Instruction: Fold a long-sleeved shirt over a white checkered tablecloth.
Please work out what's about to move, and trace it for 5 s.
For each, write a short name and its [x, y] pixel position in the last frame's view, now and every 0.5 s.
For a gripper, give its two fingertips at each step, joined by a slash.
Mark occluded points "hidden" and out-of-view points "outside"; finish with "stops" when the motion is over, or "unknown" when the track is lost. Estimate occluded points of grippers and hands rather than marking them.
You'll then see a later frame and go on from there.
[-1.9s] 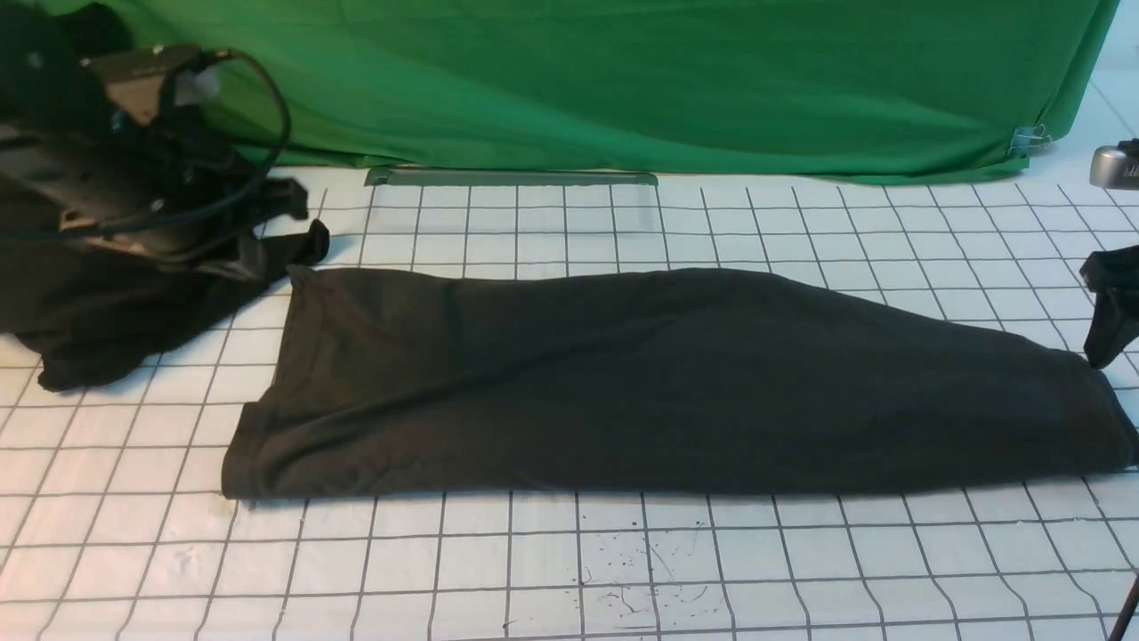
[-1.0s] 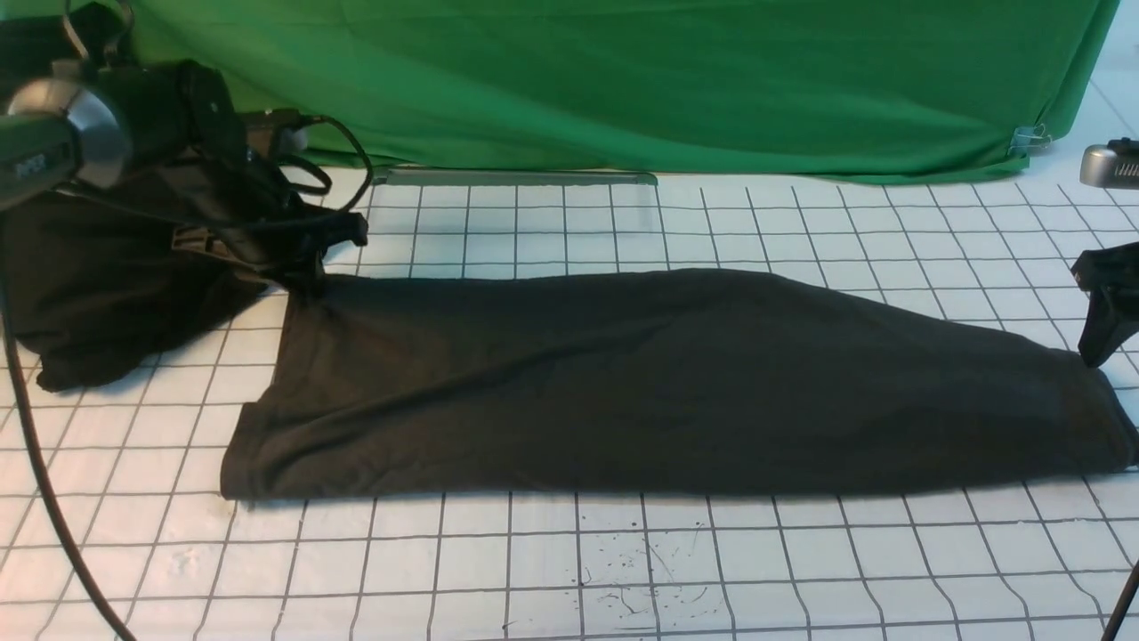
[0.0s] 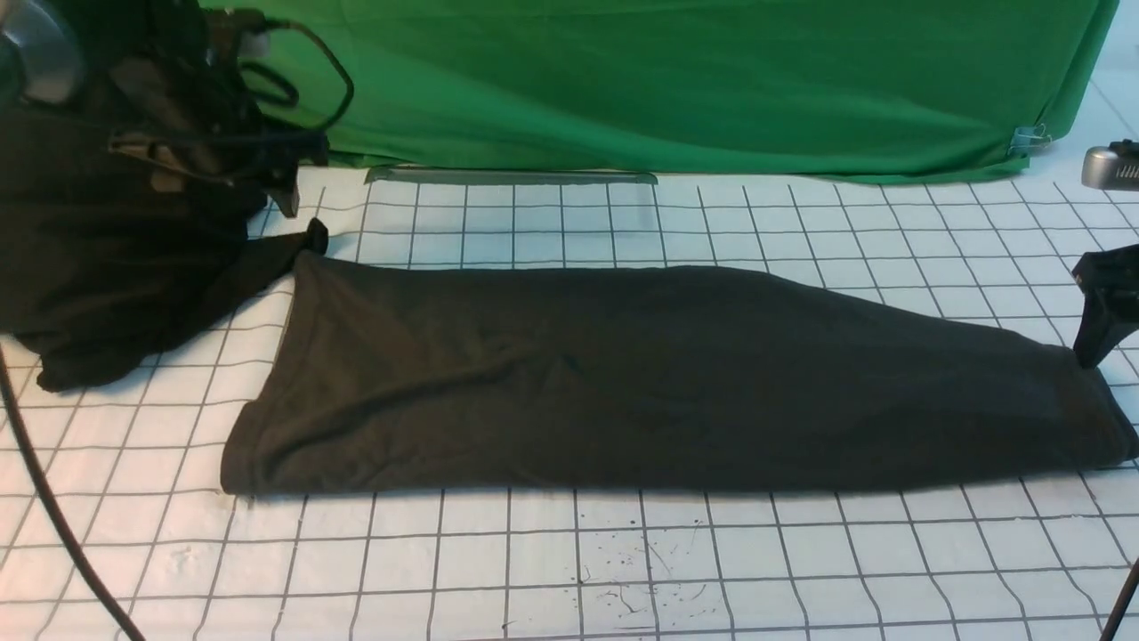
dark long-sleeved shirt: [662, 381] [661, 381] [683, 382] [763, 386] [666, 385] [611, 383] [593, 385] stops
robot's left gripper: [236, 206]/[293, 207] [388, 311]/[388, 311] [353, 265]/[353, 265] [290, 197]/[291, 197] [294, 334]/[295, 334] [299, 337]/[299, 337] [299, 336]/[299, 336] [341, 307]/[341, 307] [471, 434]/[471, 434] [432, 428]/[432, 428] [412, 442]/[413, 443]
robot's right gripper: [1088, 357]/outside [1038, 403]/[1127, 413] [1047, 426]/[1055, 427] outside [920, 252]/[927, 252] [521, 322]/[528, 321] [370, 361]/[411, 368] [607, 231]/[613, 229] [760, 388]/[762, 387] [825, 478]/[826, 477] [766, 463]/[768, 462]

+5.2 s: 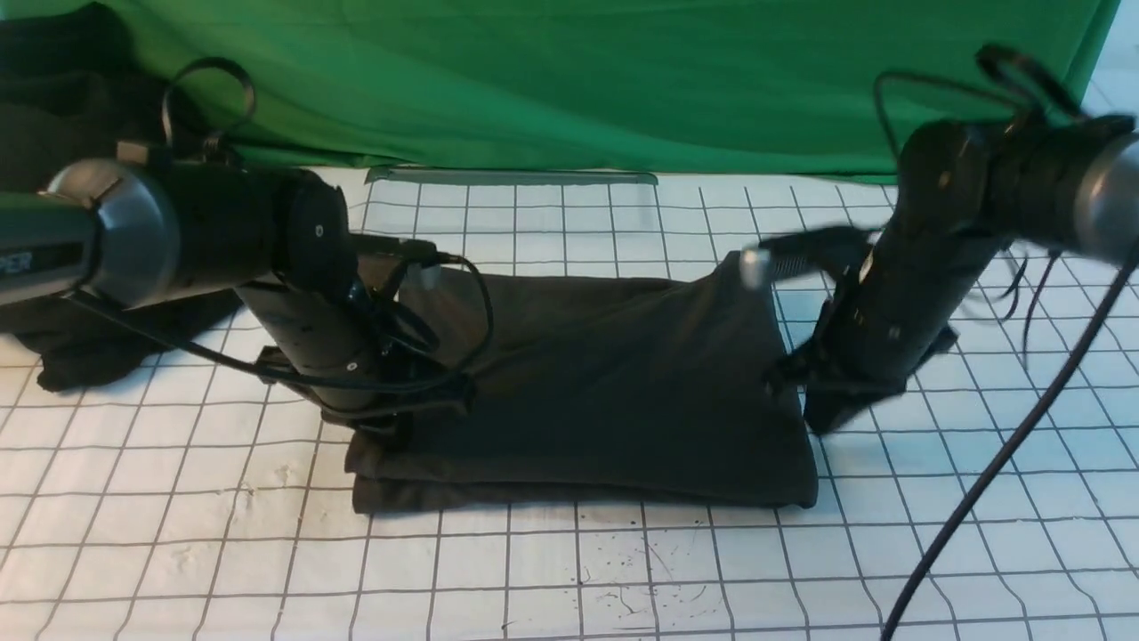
robot's left gripper: [401, 441]/[402, 441] [427, 361]/[427, 361] [403, 406]/[404, 407] [224, 142]/[225, 142] outside [67, 538]/[68, 538] [66, 535]/[67, 535] outside [30, 587]/[32, 587] stops
robot's right gripper: [809, 444]/[811, 444] [749, 278]/[751, 278] [766, 273]/[767, 273] outside outside outside outside outside outside outside outside

